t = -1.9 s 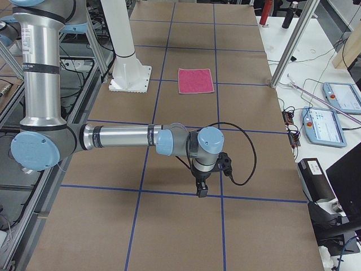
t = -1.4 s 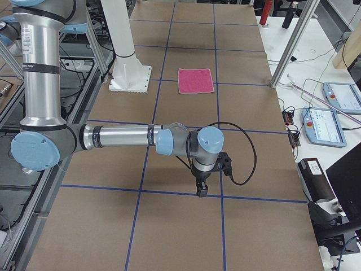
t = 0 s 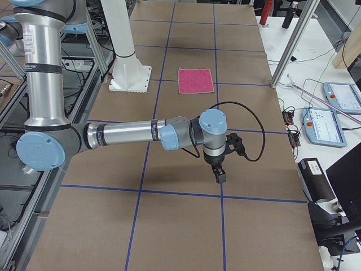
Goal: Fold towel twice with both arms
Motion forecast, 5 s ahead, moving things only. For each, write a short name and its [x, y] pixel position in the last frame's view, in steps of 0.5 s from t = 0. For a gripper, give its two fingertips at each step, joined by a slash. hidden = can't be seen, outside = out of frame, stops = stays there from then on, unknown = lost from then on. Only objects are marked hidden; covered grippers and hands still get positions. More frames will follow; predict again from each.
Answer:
robot's left gripper: outside outside [213, 7]/[209, 11] [204, 23]/[203, 24] [193, 37]/[195, 38] [185, 50]/[188, 51] [180, 62]/[186, 63] [180, 67]/[185, 68] [178, 69]/[182, 70] stops
robot's right gripper: [211, 163]/[219, 181] [215, 155]/[223, 173] [219, 133]/[222, 150] [214, 114]/[212, 130] [206, 99]/[200, 114] [198, 92]/[191, 105] [193, 89]/[186, 101] [192, 87]/[185, 99] stops

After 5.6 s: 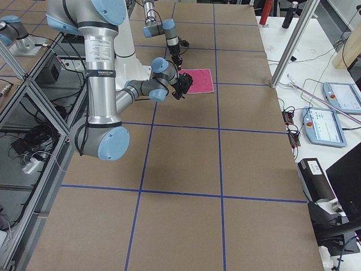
robot's right gripper: [191, 85]/[184, 98] [189, 86]/[183, 94] [186, 84]/[179, 91] [183, 87]/[177, 93] [183, 88]/[178, 94] [183, 89]/[179, 94] [183, 89]/[178, 94] [183, 90]/[179, 95] [183, 90]/[179, 95] [183, 90]/[180, 94] [182, 91]/[182, 91]

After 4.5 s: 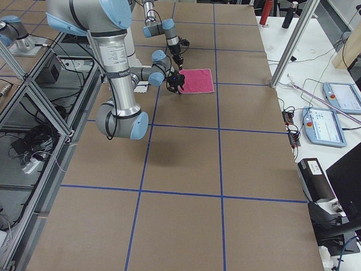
robot's left gripper: [181, 70]/[181, 70] [181, 70]/[181, 70] [181, 70]/[181, 70] [179, 66]/[179, 66] [178, 62]/[178, 62] [181, 65]/[181, 65] [186, 66]/[186, 67] [189, 66]/[189, 66] [192, 65]/[192, 65] [195, 67]/[195, 67] [196, 68]/[196, 68]
robot's right gripper: [183, 90]/[180, 94] [182, 91]/[182, 91] [183, 89]/[183, 89] [179, 80]/[179, 81] [175, 76]/[175, 76] [177, 83]/[177, 83] [184, 83]/[184, 83] [189, 84]/[189, 84] [191, 85]/[191, 85] [192, 85]/[192, 85] [193, 85]/[193, 85]

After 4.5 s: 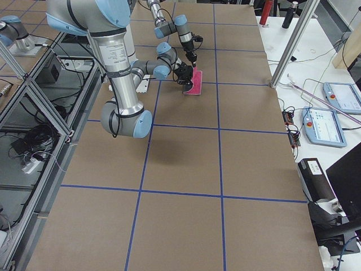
robot's left gripper: [195, 67]/[195, 67] [196, 68]/[196, 68] [197, 68]/[198, 69] [197, 64]/[202, 67] [196, 63]/[200, 66] [191, 65]/[194, 67] [187, 68]/[190, 70] stops
robot's right gripper: [192, 85]/[192, 85] [193, 85]/[193, 85] [197, 82]/[195, 84] [203, 76]/[196, 86] [210, 80]/[204, 90] [218, 88]/[216, 99] [221, 97]/[224, 108] [221, 98]/[224, 109] stops

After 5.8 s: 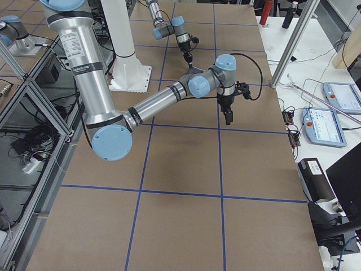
pink and grey towel: [194, 80] [195, 77] [195, 75] [194, 73] [194, 71] [194, 73] [195, 75] stops
robot's left gripper: [191, 68]/[191, 68] [194, 65]/[194, 65] [194, 57]/[194, 57] [193, 57]/[193, 57] [193, 61]/[193, 61] [193, 67]/[193, 67] [193, 73]/[193, 73] [192, 74]/[192, 76] [193, 69]/[193, 72] [201, 47]/[199, 53] [209, 20]/[205, 26]
robot's right gripper: [223, 111]/[228, 124] [222, 141]/[229, 156] [218, 153]/[226, 170] [218, 154]/[225, 171] [218, 152]/[226, 169] [218, 152]/[226, 169] [219, 152]/[226, 169] [218, 152]/[226, 169] [217, 153]/[225, 170] [210, 165]/[215, 183] [200, 177]/[202, 197]

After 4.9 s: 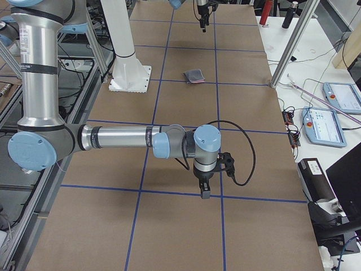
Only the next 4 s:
robot's left gripper: [207, 26]/[204, 32] [210, 1]/[206, 7] outside outside outside stops
robot's right gripper: [200, 176]/[204, 195] [200, 179]/[202, 200] [202, 176]/[203, 197] [201, 178]/[202, 199] [200, 179]/[200, 200] [200, 179]/[200, 200] [199, 179]/[200, 200] [198, 181]/[199, 202] [197, 183]/[198, 204]

